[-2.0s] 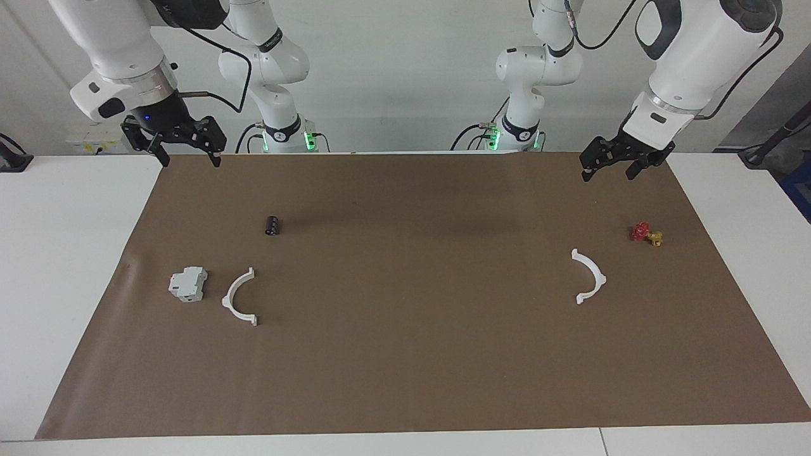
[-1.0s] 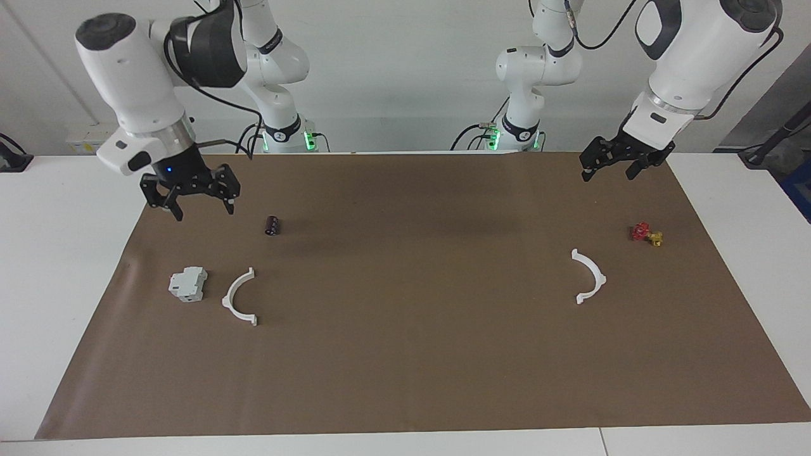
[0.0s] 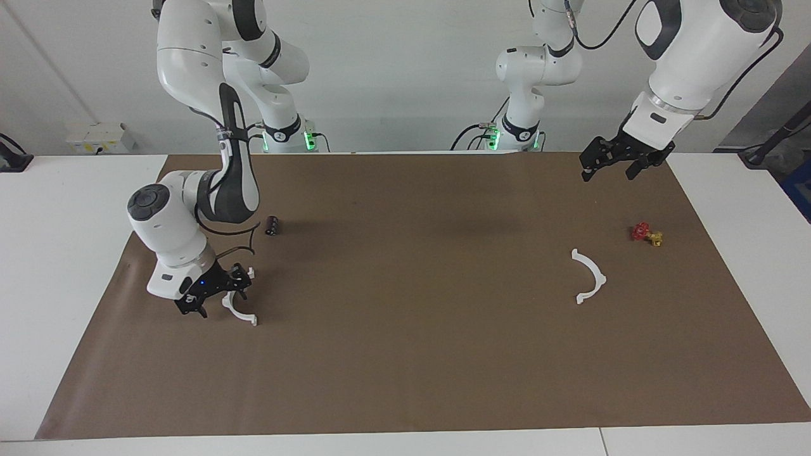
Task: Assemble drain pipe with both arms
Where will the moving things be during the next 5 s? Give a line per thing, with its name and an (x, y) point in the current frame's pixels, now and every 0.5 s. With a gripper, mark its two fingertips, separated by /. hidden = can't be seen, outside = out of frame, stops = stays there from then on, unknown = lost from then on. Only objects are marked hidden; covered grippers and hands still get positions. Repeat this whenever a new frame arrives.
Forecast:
white half-ring pipe clamp: (238, 296) (241, 295) (263, 291) (346, 273) (393, 263) (403, 261) stops
robot's left gripper: (590, 177)/(631, 174) (591, 177)/(632, 174) (591, 177)/(632, 174) (592, 177)/(633, 174) (592, 177)/(632, 174) (592, 177)/(633, 174) (592, 178)/(632, 175) (592, 178)/(632, 175) (591, 180)/(632, 178) (591, 201)/(629, 197) (602, 230)/(637, 224)
robot's right gripper: (205, 314)/(242, 297) (220, 309)/(238, 302) (242, 303)/(250, 300) (333, 282)/(342, 280) (385, 267)/(393, 265) (391, 268)/(398, 266) (391, 269)/(398, 267) (390, 269)/(398, 267) (364, 264)/(399, 258) (257, 218)/(302, 219) (162, 161)/(208, 165)

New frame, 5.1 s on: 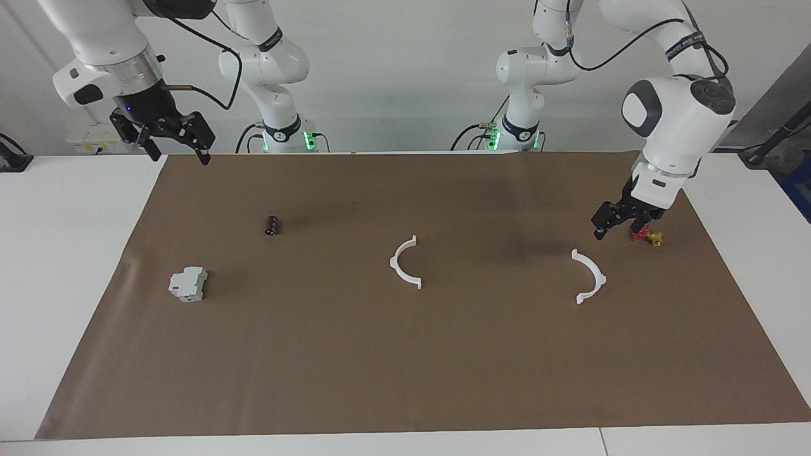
white half-ring pipe clamp: (590, 276) (590, 276) (590, 276) (590, 276) (590, 276) (590, 276) (590, 276) (587, 276) (534, 271) (485, 263) (472, 260)
robot's left gripper: (602, 236)/(636, 229) (601, 259)/(630, 250) (593, 269)/(616, 253) (586, 268)/(609, 254) (585, 269)/(608, 255) (584, 272)/(606, 259) (591, 270)/(596, 267) (576, 269)/(578, 268) (536, 263)/(538, 262) (486, 254)/(488, 252) (460, 252)/(461, 251)
robot's right gripper: (158, 156)/(204, 160) (170, 163)/(216, 166) (188, 163)/(234, 165) (183, 163)/(230, 164) stops

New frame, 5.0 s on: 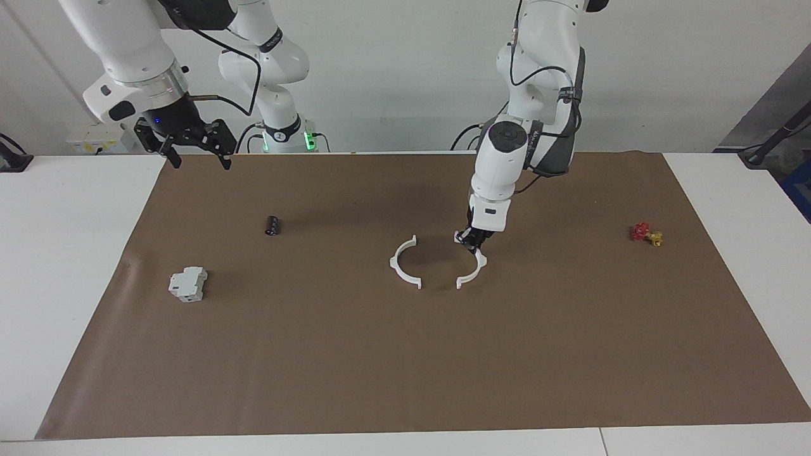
white half-ring pipe clamp: (471, 260) (455, 260) (440, 261) stops
robot's left gripper: (459, 252)/(461, 251) (453, 256)/(455, 255) (441, 252)/(442, 251) (441, 254)/(443, 253) (435, 253)/(437, 252) stops

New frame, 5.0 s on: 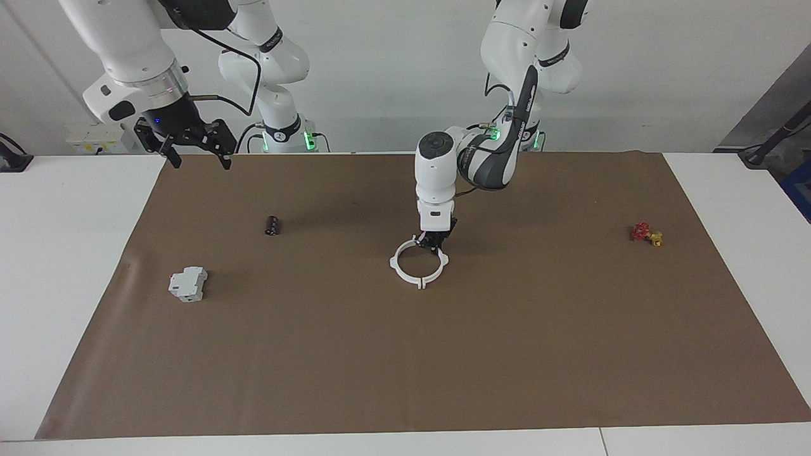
robot's left gripper: (434, 252)/(436, 251) (433, 252)/(435, 251) (433, 253)/(435, 251) (429, 256)/(439, 248) (423, 258)/(446, 240) (424, 259)/(447, 241) (430, 257)/(454, 238) (475, 230)/(504, 212) (528, 208)/(563, 193) (604, 183)/(641, 173) (626, 179)/(666, 174)

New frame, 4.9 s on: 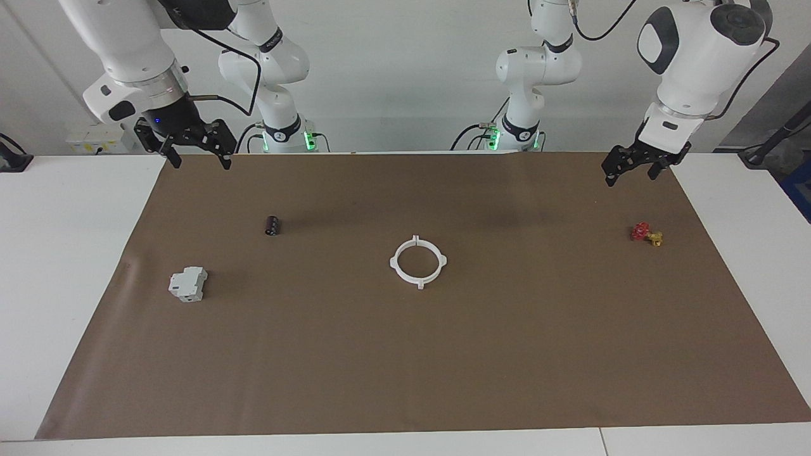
robot's left gripper: (623, 179)/(663, 174) (623, 179)/(663, 175) (611, 179)/(652, 177) (599, 167)/(642, 165) (590, 179)/(631, 176) (592, 177)/(633, 174) (591, 176)/(633, 174) (593, 177)/(635, 174) (595, 179)/(637, 176) (595, 179)/(638, 177) (598, 187)/(641, 185)

